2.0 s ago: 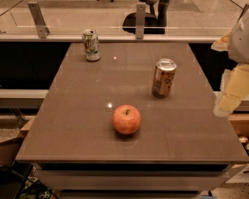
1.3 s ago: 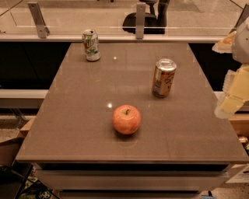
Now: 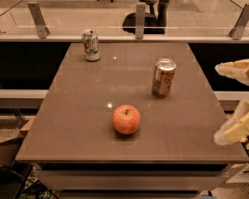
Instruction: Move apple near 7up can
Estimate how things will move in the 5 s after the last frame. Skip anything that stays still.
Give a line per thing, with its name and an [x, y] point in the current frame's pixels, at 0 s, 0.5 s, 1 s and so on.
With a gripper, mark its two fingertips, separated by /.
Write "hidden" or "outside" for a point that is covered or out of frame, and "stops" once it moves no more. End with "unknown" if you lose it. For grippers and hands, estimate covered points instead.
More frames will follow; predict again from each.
robot gripper: [216, 68]/[217, 140] [213, 73]/[206, 143] [213, 73]/[205, 143] [202, 81]/[192, 150] [191, 90]/[181, 157] [181, 97]/[169, 161] [172, 101]/[158, 162] [161, 100]/[146, 158] [151, 97]/[135, 156] [142, 95]/[127, 153] [133, 94]/[119, 150]

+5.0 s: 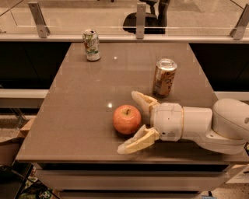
red apple: [126, 119] [125, 120] [124, 121] [123, 120] [122, 118] [121, 111] [122, 94] [122, 70] [122, 48] [122, 36] [121, 28]
robot gripper: [133, 94]/[119, 150] [125, 100]/[115, 138] [121, 103]/[113, 131] [120, 103]/[112, 130] [118, 100]/[110, 128] [117, 93]/[109, 121] [117, 77]/[110, 105] [116, 52]/[111, 80] [116, 29]/[111, 56] [116, 17]/[112, 43] [114, 10]/[113, 35]

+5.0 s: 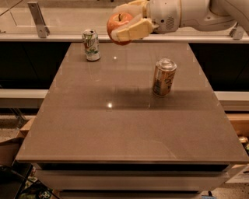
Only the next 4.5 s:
red apple: [121, 28] [115, 25] [107, 28] [114, 36] [126, 34] [122, 46] [118, 39] [142, 67] [144, 89] [139, 103]
robot gripper: [114, 10]/[113, 35] [109, 9]/[107, 30] [101, 13]/[100, 33] [109, 23]/[108, 38] [122, 23]/[119, 37] [118, 43]/[118, 58] [113, 62]/[123, 76] [116, 58]/[123, 64] [117, 56]/[123, 60] [117, 55]/[123, 59]

